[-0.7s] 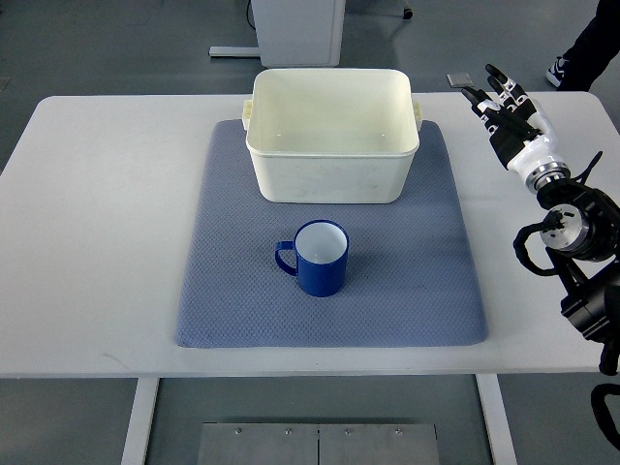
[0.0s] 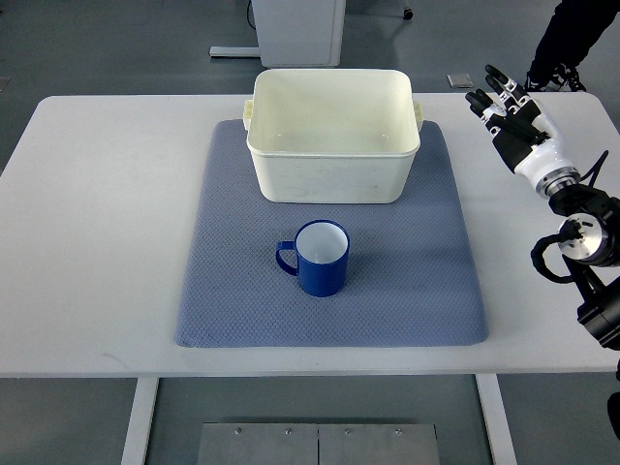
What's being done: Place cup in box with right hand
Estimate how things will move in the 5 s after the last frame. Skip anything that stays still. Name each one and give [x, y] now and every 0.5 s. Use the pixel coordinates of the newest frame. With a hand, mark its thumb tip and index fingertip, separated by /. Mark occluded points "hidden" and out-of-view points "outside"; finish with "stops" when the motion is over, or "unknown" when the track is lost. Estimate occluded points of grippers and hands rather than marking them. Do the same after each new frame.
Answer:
right robot hand: [468, 96]/[487, 67] [473, 120]/[476, 77] [467, 146]/[456, 89] [445, 174]/[422, 101] [381, 227]/[354, 143] [339, 246]/[321, 168] [332, 237]/[325, 163] [332, 244]/[327, 173] [328, 255]/[325, 184] [321, 263]/[320, 193] [307, 271]/[308, 200]

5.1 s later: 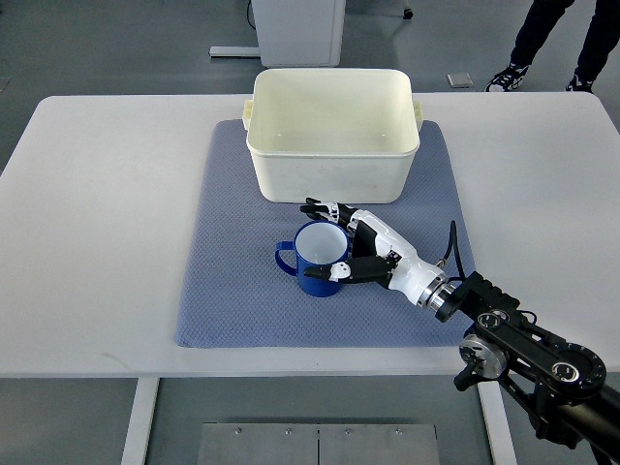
blue cup with white interior: [318, 258] [318, 258] [316, 256] [332, 214] [347, 171] [338, 120] [322, 95] [323, 100] [338, 115] [364, 160] [365, 157]
right robot hand: [305, 272]/[306, 201] [302, 276]/[303, 209] [300, 265]/[296, 214] [314, 224]/[309, 169] [329, 182]/[322, 124] [316, 128]/[315, 71] [296, 98]/[302, 46] [295, 103]/[305, 55] [305, 113]/[316, 66] [306, 121]/[319, 59] [363, 81]/[384, 24]

